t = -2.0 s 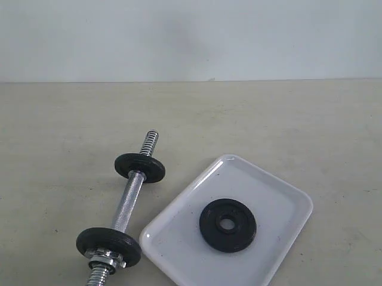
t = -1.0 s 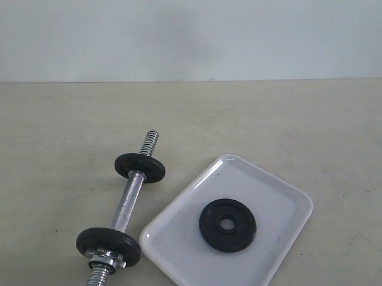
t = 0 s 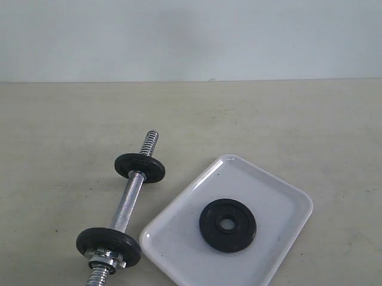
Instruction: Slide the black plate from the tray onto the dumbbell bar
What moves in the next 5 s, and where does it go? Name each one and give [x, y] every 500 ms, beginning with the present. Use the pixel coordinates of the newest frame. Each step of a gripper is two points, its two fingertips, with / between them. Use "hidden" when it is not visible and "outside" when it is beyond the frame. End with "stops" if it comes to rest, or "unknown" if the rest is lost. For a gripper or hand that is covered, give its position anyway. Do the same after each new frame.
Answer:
robot's left gripper: outside outside outside outside [5, 89]/[7, 89] [69, 144]/[71, 144] [84, 145]/[86, 144] [88, 157]/[122, 143] [108, 194]/[151, 181] [109, 202]/[151, 190] [121, 188]/[161, 177]

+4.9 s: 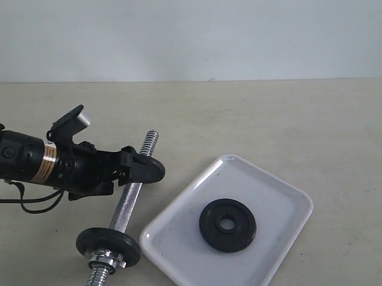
chrome dumbbell bar with black plates: [124, 207] [124, 207] [124, 207] [124, 207] [124, 207] [124, 207] [134, 209] [137, 209] [98, 208] [95, 190] [96, 193]
robot's left gripper: [116, 191]/[156, 180] [134, 194]/[174, 185] [141, 198]/[180, 189] [144, 199]/[182, 189] [148, 200]/[185, 192] [145, 199]/[183, 190] [159, 205]/[179, 200] [166, 207]/[175, 205] [130, 202]/[140, 204] [123, 174]/[133, 177] [131, 175]/[138, 183]
robot's right gripper: outside outside outside outside outside outside outside outside outside outside [368, 47]/[369, 47]

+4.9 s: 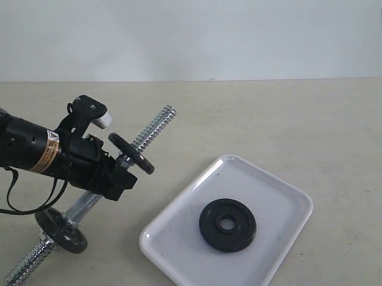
robot's right gripper: outside [323, 84]/[324, 84] [275, 128]/[277, 127] [209, 217]/[261, 188] [200, 215]/[253, 189] [200, 225]/[249, 197] [201, 242]/[251, 214] [200, 246]/[251, 219] [197, 248]/[249, 222] stops

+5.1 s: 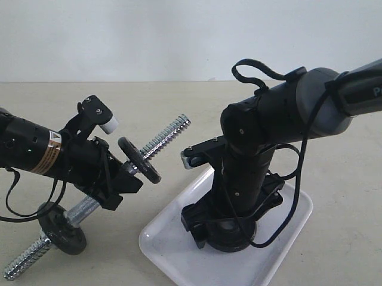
black weight plate: [227, 225] [227, 225] [227, 225] [227, 226] [228, 226] [235, 216] [235, 189] [229, 134] [226, 125] [225, 118] [224, 108]
chrome dumbbell bar with black plates: [100, 195] [100, 195] [100, 195] [100, 195] [100, 195] [100, 195] [100, 195] [96, 192] [92, 188] [91, 180] [91, 170]
robot's left gripper: [135, 177]/[142, 186] [135, 177]/[142, 186] [135, 177]/[142, 186] [135, 177]/[142, 186] [135, 177]/[142, 186] [135, 177]/[142, 186] [135, 177]/[142, 186] [132, 174]/[138, 183] [128, 171]/[134, 182] [124, 167]/[130, 178] [122, 145]/[127, 157]
robot's right gripper: [197, 248]/[249, 222] [196, 247]/[248, 222] [203, 249]/[247, 226] [204, 250]/[248, 226] [206, 252]/[246, 223] [202, 238]/[241, 207] [214, 204]/[251, 192] [208, 141]/[238, 146] [210, 122]/[236, 139] [202, 101]/[225, 128] [202, 94]/[225, 128]

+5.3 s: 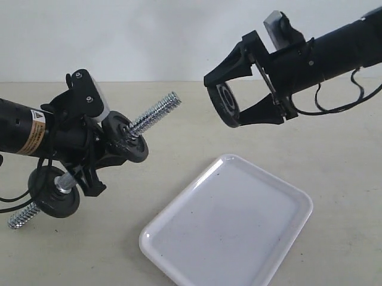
black weight plate: [224, 102] [221, 106] [219, 110] [216, 110] [213, 108] [212, 108] [213, 110] [212, 114] [200, 122] [193, 124] [164, 136]
chrome dumbbell bar with black plates: [91, 164] [97, 164] [104, 165] [110, 166] [115, 166] [119, 168] [120, 170] [123, 171] [126, 170] [126, 169] [122, 168]
robot's left gripper: [122, 145]/[127, 157] [133, 150]/[137, 163] [140, 148]/[145, 162] [141, 152]/[146, 165] [151, 147]/[156, 160] [152, 149]/[157, 162] [155, 153]/[160, 167] [156, 150]/[161, 164] [159, 148]/[163, 162] [159, 147]/[164, 161] [153, 145]/[159, 158]
robot's right gripper: [205, 86]/[231, 120] [211, 76]/[240, 110] [193, 94]/[227, 124] [191, 96]/[226, 127] [188, 89]/[222, 124] [189, 90]/[223, 125] [191, 94]/[226, 128] [186, 95]/[222, 130] [175, 111]/[214, 137] [175, 115]/[216, 136] [174, 39]/[213, 55]

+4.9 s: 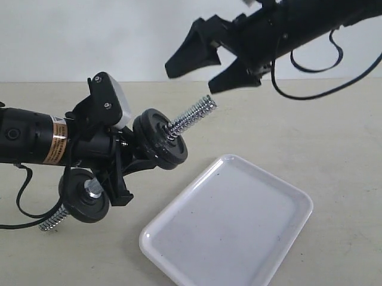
black weight plate: [165, 136] [162, 135] [159, 133] [155, 131] [151, 128] [160, 134] [167, 138] [170, 140] [174, 142] [179, 145] [180, 146]
chrome dumbbell bar with black plates: [122, 167] [120, 168] [120, 170] [122, 173] [123, 175] [132, 176] [138, 176] [139, 176] [141, 177] stops
robot's left gripper: [154, 145]/[159, 158] [151, 145]/[157, 158] [141, 137]/[149, 147] [136, 135]/[146, 140] [145, 149]/[155, 152] [139, 157]/[151, 158] [156, 157]/[167, 158] [158, 158]/[168, 160] [163, 160]/[174, 164] [168, 162]/[178, 166] [170, 160]/[183, 166]
robot's right gripper: [167, 70]/[207, 87] outside outside outside outside stops

